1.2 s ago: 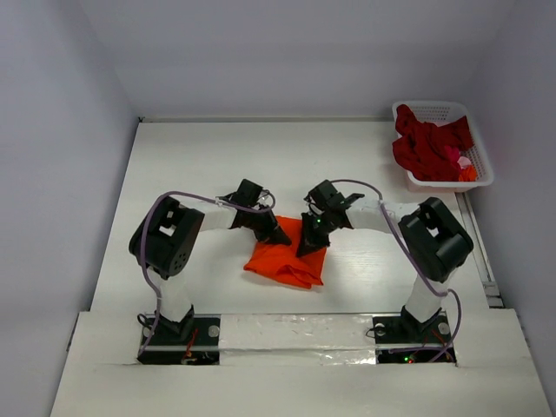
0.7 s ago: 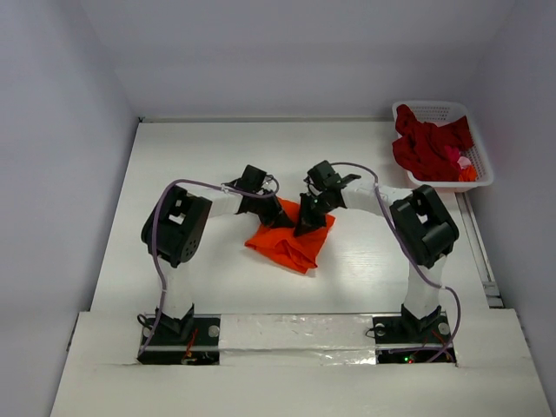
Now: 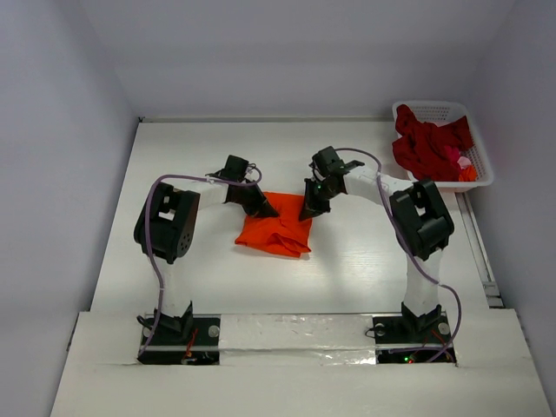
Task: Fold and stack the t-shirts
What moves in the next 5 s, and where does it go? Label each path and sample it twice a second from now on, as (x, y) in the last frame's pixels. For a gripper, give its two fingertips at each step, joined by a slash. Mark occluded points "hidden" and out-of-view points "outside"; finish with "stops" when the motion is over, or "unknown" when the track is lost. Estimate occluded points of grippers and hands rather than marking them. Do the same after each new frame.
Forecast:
folded orange t-shirt: (277, 224) (277, 224) (277, 224) (275, 223) (276, 221) (280, 215) (284, 208) (286, 204) stops
robot's left gripper: (276, 215)/(277, 214) (275, 215)/(277, 214) (275, 214)/(276, 213) (273, 212)/(274, 211) (271, 211)/(272, 209) (270, 204)/(271, 202) (274, 193)/(275, 192) (276, 187)/(277, 186) (269, 171)/(271, 170) (272, 209)/(273, 208) (201, 166)/(231, 152)
robot's right gripper: (299, 219)/(299, 219) (300, 217)/(300, 217) (288, 227)/(288, 227) (296, 243)/(296, 243) (299, 243)/(299, 243) (307, 233)/(307, 233) (309, 224)/(309, 224) (314, 215)/(314, 215) (321, 209)/(321, 209) (317, 188)/(317, 188) (354, 148)/(384, 155)

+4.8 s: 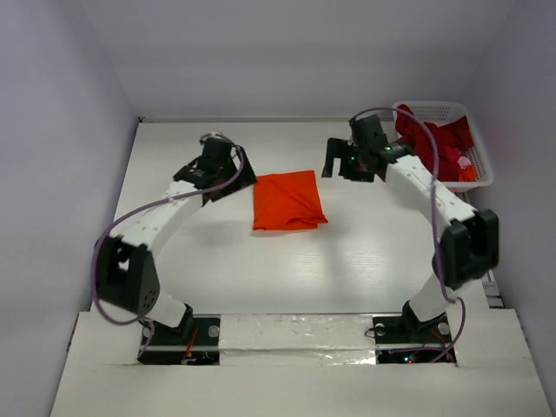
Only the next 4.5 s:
robot's left gripper: (229, 192)/(255, 181) (184, 175)/(215, 163) (168, 187)/(198, 174) (163, 194)/(194, 182) (167, 187)/(199, 179) (162, 189)/(193, 180) (166, 195)/(198, 189) (172, 194)/(204, 192) (175, 205)/(206, 204) (173, 198)/(205, 196)
robot's right gripper: (324, 174)/(351, 178) (384, 152)/(414, 162) (405, 163)/(434, 173) (405, 164)/(435, 172) (402, 162)/(432, 168) (399, 169)/(429, 172) (399, 172)/(429, 176) (395, 172)/(425, 174) (396, 167)/(426, 169) (397, 163)/(427, 166)

